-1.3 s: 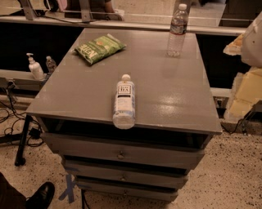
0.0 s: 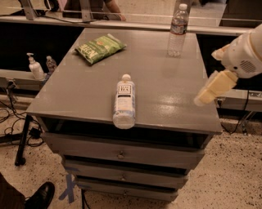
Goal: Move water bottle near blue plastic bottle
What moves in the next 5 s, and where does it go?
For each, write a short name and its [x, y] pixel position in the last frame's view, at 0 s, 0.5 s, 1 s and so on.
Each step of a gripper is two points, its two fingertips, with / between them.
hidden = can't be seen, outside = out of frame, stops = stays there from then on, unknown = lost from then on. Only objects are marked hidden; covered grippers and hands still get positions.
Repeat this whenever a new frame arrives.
clear water bottle: [178, 31] [178, 31] [178, 31] [178, 31] [178, 31] [178, 31] [178, 31] [177, 31] [171, 30] [170, 31] [169, 33]
robot gripper: [197, 102]/[213, 55] [185, 81]/[210, 42] [176, 67]/[208, 32] [170, 59]/[204, 28] [164, 58]/[198, 30] [159, 55]/[193, 31] [156, 50]/[191, 28] [156, 46]/[187, 27] [160, 41]/[173, 31] [161, 42]/[172, 32] [161, 43]/[171, 34]

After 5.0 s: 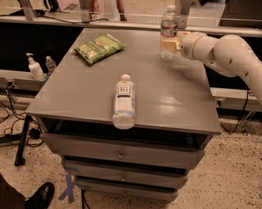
clear water bottle: [169, 33] [169, 38] [169, 45] [164, 54] [159, 63] [153, 70] [148, 73] [147, 74] [146, 74] stops
robot gripper: [161, 43]/[171, 34] [161, 48]/[171, 39] [160, 55]/[170, 47] [154, 64]/[165, 56] [149, 73]/[161, 64] [144, 81]/[155, 71] [139, 86]/[150, 73] [138, 87]/[151, 73] [136, 94]/[158, 70] [134, 102]/[166, 67] [139, 100]/[171, 66]

